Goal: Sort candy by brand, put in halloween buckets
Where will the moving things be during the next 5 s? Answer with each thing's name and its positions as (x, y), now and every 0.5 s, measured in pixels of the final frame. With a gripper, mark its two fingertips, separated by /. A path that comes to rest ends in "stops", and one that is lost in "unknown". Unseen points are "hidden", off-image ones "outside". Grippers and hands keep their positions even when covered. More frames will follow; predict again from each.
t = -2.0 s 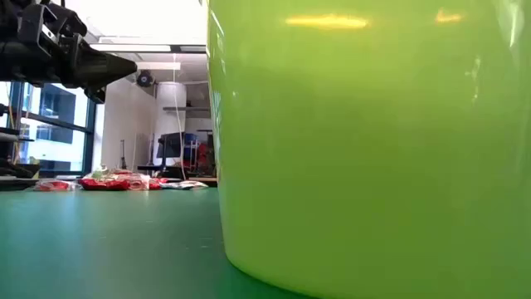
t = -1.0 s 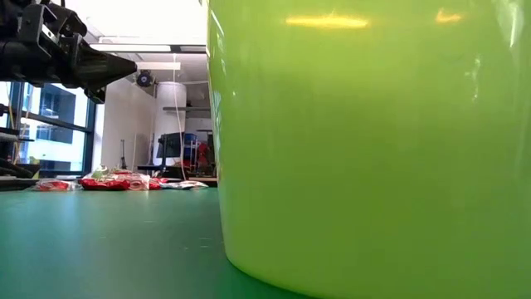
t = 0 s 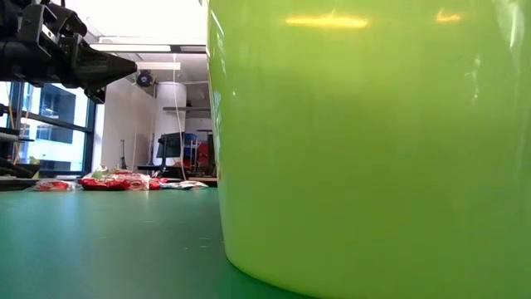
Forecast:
orange candy in clear wrapper: (135, 182) (135, 182) (135, 182) (135, 182) (135, 182) (135, 182) (135, 182) (136, 183) (148, 171) (159, 159) hidden
robot's left gripper: (135, 68)/(135, 67) (135, 68)/(135, 67) (118, 6)/(117, 4) (146, 27)/(146, 26) (176, 98)/(177, 97) (147, 153)/(148, 152) (150, 149)/(158, 146) (137, 177)/(145, 176) (145, 170)/(145, 170) (206, 102)/(206, 102) (232, 7)/(232, 7)

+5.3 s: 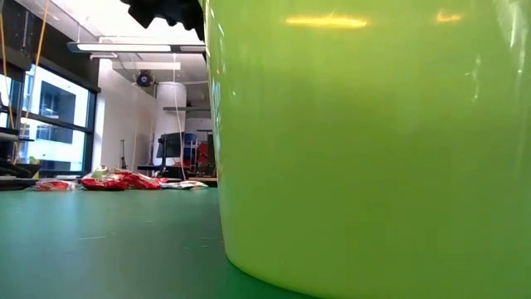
robot's left gripper: (248, 15)/(246, 6) (222, 55)/(220, 31) (216, 81)/(219, 66) (229, 87)/(231, 70) (205, 83)/(207, 67) (202, 92)/(205, 79) (201, 98)/(205, 84) (216, 78)/(218, 64) (206, 81)/(207, 69) (188, 81)/(187, 69) (180, 142)/(181, 141)
robot's right gripper: (429, 81)/(429, 81) (429, 81)/(429, 81) (415, 40)/(415, 40) (397, 97)/(397, 97) (391, 154)/(392, 155) (386, 192)/(381, 187) (385, 193)/(384, 192) (335, 82)/(335, 83) (304, 30)/(304, 39) (301, 34)/(301, 67) (356, 91)/(355, 103)

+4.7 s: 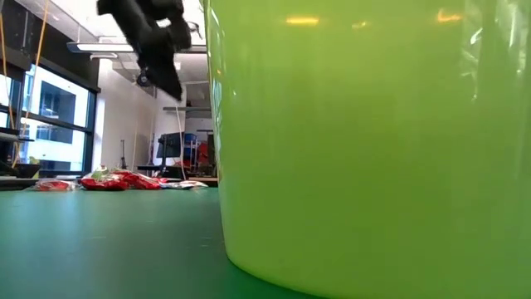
white and pink candy packet: (192, 184) (192, 184) (190, 184) (190, 165) (210, 100) hidden hidden hidden hidden hidden hidden
robot's left gripper: (179, 103)/(180, 96) (198, 156)/(196, 155) (192, 186)/(193, 186) (194, 174)/(194, 174) (227, 61)/(227, 61) (278, 5)/outside (230, 60)/(226, 41) (204, 71)/(207, 57) (205, 77)/(211, 62) (208, 71)/(216, 59) (197, 76)/(205, 65)
robot's right gripper: (312, 61)/(314, 79) (383, 91)/(381, 107) (384, 87)/(391, 105) (376, 83)/(381, 102) (390, 100)/(391, 112) (386, 87)/(386, 105) (368, 76)/(377, 88) (335, 152)/(354, 157) (333, 190)/(353, 192) (344, 184)/(345, 184) (327, 79)/(327, 79)

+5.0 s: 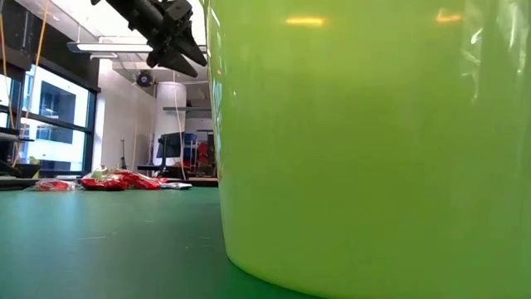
yellow candy in clear wrapper: (112, 174) (112, 174) (112, 174) (112, 174) (111, 173) (109, 173) (109, 172) (109, 172) (109, 172) (109, 171) (163, 116)
robot's left gripper: (197, 76)/(205, 65) (196, 76)/(205, 65) (190, 82)/(196, 73) (149, 126)/(156, 126) (126, 158)/(139, 163) (122, 168)/(129, 170) (133, 158)/(135, 158) (114, 160)/(120, 164) (113, 166)/(122, 168) (109, 166)/(109, 166) (155, 117)/(155, 117)
robot's right gripper: (327, 79)/(327, 79) (301, 41)/(303, 53) (302, 25)/(301, 73) (325, 49)/(320, 72) (347, 74)/(345, 89) (358, 88)/(354, 104) (353, 87)/(349, 103) (336, 80)/(334, 96) (333, 79)/(333, 96) (330, 77)/(331, 95) (346, 79)/(346, 94)

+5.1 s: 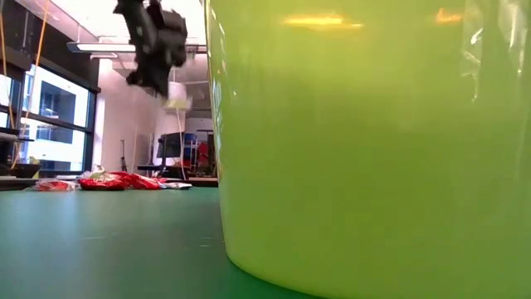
robot's left gripper: (167, 98)/(167, 98) (242, 11)/(242, 11) (257, 65)/(257, 49) (209, 62)/(214, 50) (194, 94)/(206, 83) (196, 98)/(207, 88) (195, 95)/(205, 86) (169, 65)/(178, 55) (168, 68)/(175, 59) (164, 72)/(171, 63) (164, 83)/(174, 75)
robot's right gripper: (359, 77)/(358, 92) (369, 75)/(368, 88) (365, 61)/(372, 82) (383, 104)/(401, 108) (408, 165)/(428, 170) (419, 194)/(444, 195) (424, 193)/(431, 194) (428, 164)/(429, 165) (330, 40)/(330, 40) (302, 49)/(304, 59) (318, 15)/(314, 54)

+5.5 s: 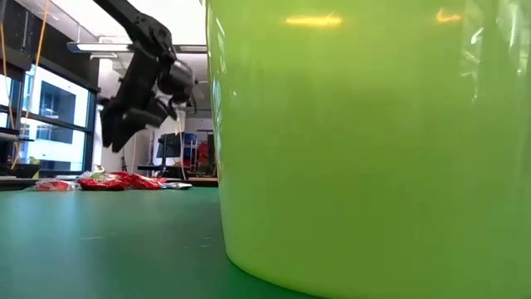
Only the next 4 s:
green candy in clear wrapper: (96, 174) (97, 174) (95, 176) (95, 166) (150, 102) hidden hidden hidden hidden
robot's left gripper: (107, 146)/(115, 151) (96, 164)/(109, 168) (101, 165)/(110, 169) (103, 170)/(104, 171) (143, 108)/(144, 108) (248, 21)/(248, 21) (269, 24)/outside (232, 57)/(237, 40) (213, 88)/(220, 78)
robot's right gripper: (333, 58)/(332, 78) (349, 91)/(347, 108) (349, 91)/(346, 108) (345, 90)/(342, 107) (398, 71)/(392, 90) (391, 69)/(389, 84) (402, 74)/(400, 88) (367, 92)/(382, 98) (351, 167)/(372, 171)

